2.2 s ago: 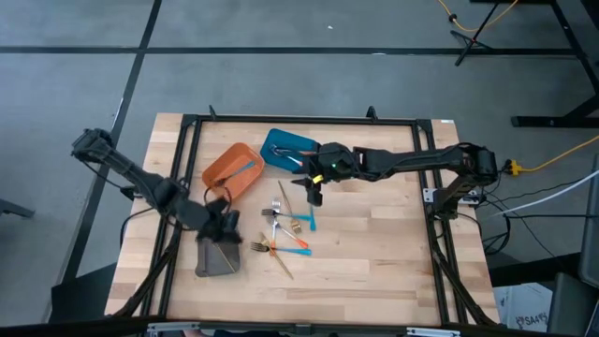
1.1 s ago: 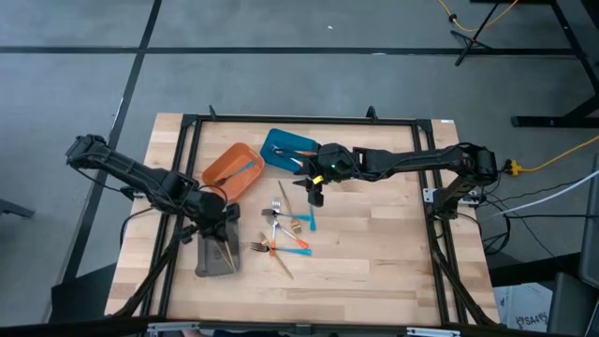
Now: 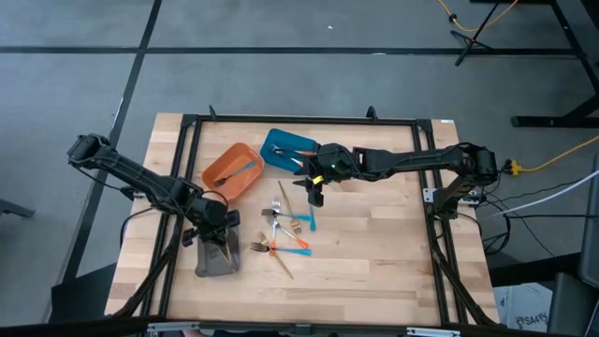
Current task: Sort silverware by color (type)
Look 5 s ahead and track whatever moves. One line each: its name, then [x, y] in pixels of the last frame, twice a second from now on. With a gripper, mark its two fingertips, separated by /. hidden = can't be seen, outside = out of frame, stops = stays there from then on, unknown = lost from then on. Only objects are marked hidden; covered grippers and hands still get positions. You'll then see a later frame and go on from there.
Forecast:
robot's left gripper: [224, 246]/[226, 245] [228, 244]/[230, 243] [248, 248]/[249, 248] [263, 227]/[263, 228] [266, 203]/[267, 204] stops
robot's right gripper: [294, 182]/[295, 175] [295, 183]/[296, 175] [301, 186]/[302, 179] [303, 188]/[305, 181] [307, 181]/[311, 176] [308, 186]/[312, 181] [309, 194]/[313, 190] [309, 196]/[313, 192] [307, 200]/[312, 195] stops

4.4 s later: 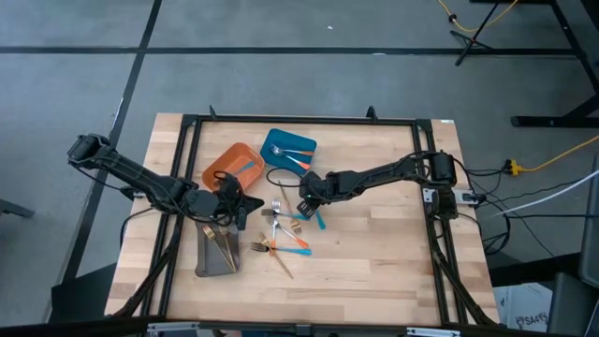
blue-handled fork: [313, 207] [316, 206] [319, 205] [315, 207] [304, 194] [289, 180] [279, 167] [249, 168] [239, 171] stops
robot's left gripper: [264, 202]/[264, 203] [264, 202]/[264, 203] [264, 200]/[264, 201] [263, 193]/[263, 194] [264, 203]/[265, 205] [257, 224]/[256, 226] [256, 227]/[255, 229] [250, 240]/[249, 242] [244, 249]/[243, 251] stops
robot's right gripper: [308, 201]/[313, 196] [310, 199]/[311, 198] [310, 198]/[310, 198] [307, 203]/[307, 203] [297, 193]/[297, 193] [278, 162]/[278, 162] [263, 141]/[263, 141] [237, 158]/[237, 158] [236, 166]/[236, 166] [236, 170]/[236, 170] [235, 172]/[234, 171]

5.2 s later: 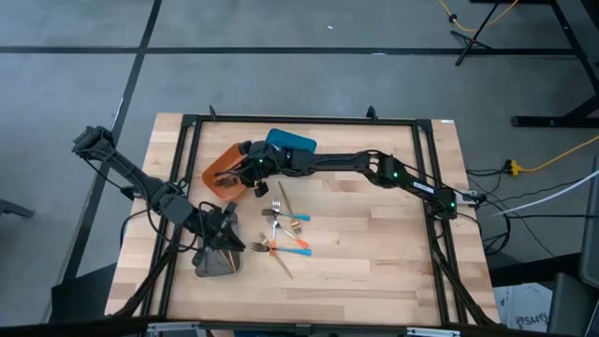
robot's left gripper: [244, 249]/[243, 251] [244, 249]/[243, 251] [245, 248]/[244, 250] [247, 244]/[246, 246] [258, 221]/[257, 223] [274, 227]/[274, 228] [289, 225]/[288, 227] [289, 245]/[289, 246] [281, 258]/[280, 260] stops
robot's right gripper: [235, 173]/[234, 170] [236, 174]/[234, 169] [239, 165]/[237, 160] [258, 143]/[257, 137] [316, 136]/[316, 129] [348, 140]/[348, 133] [356, 155]/[357, 148] [363, 167]/[364, 162] [358, 175]/[359, 170] stops

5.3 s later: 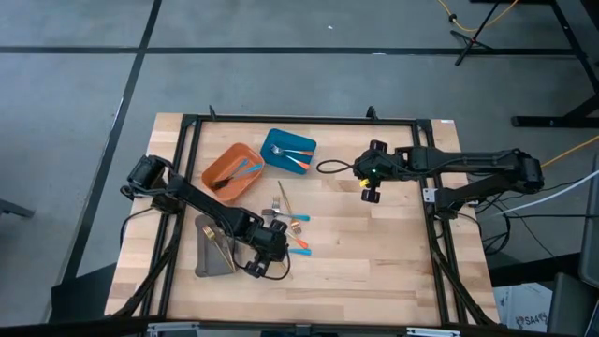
gold fork: [276, 256] [276, 256] [276, 256] [276, 256] [276, 256] [277, 256] [274, 252] [250, 249] [226, 247] [222, 243] [224, 239]
robot's left gripper: [280, 256]/[277, 261] [279, 255]/[276, 259] [276, 253]/[273, 258] [278, 254]/[275, 259] [278, 256]/[275, 260] [278, 257]/[277, 258] [279, 255]/[278, 256] [253, 247]/[253, 247] [226, 251]/[225, 252] [218, 245]/[217, 247] [227, 239]/[225, 241]

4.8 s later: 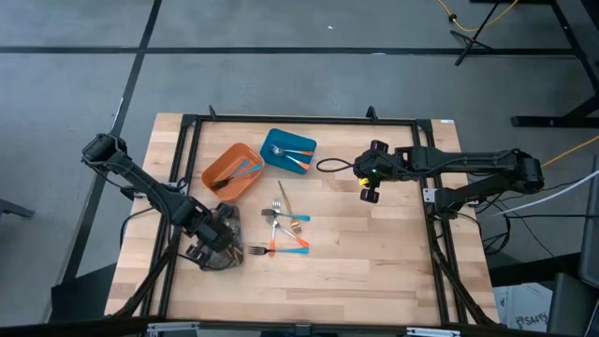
robot's left gripper: [224, 238]/[222, 240] [229, 240]/[227, 242] [219, 245]/[218, 248] [219, 231]/[219, 233] [233, 225]/[233, 225] [257, 221]/[257, 221] [279, 208]/[280, 214] [305, 203]/[304, 210] [301, 204]/[299, 210] [292, 203]/[289, 209] [292, 204]/[289, 210]
robot's right gripper: [357, 175]/[358, 170] [357, 175]/[358, 170] [357, 175]/[358, 170] [357, 175]/[358, 170] [357, 175]/[358, 170] [343, 176]/[344, 171] stops

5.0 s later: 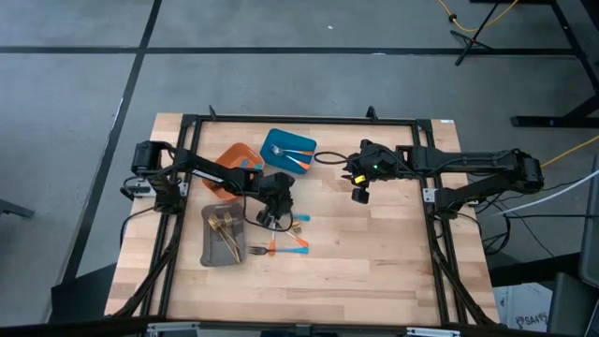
gold fork: [289, 208] [290, 209] [292, 209] [296, 205] [289, 196] [272, 215] [251, 234] [226, 250] [224, 242] [223, 236] [224, 235]
robot's left gripper: [292, 204]/[289, 210] [294, 206]/[291, 211] [294, 208]/[293, 209] [297, 206]/[297, 207] [295, 192]/[296, 193] [274, 220]/[275, 220] [253, 235]/[254, 234] [233, 243]/[234, 243] [220, 238]/[221, 238] [222, 232]/[223, 232] [225, 232]/[226, 232]

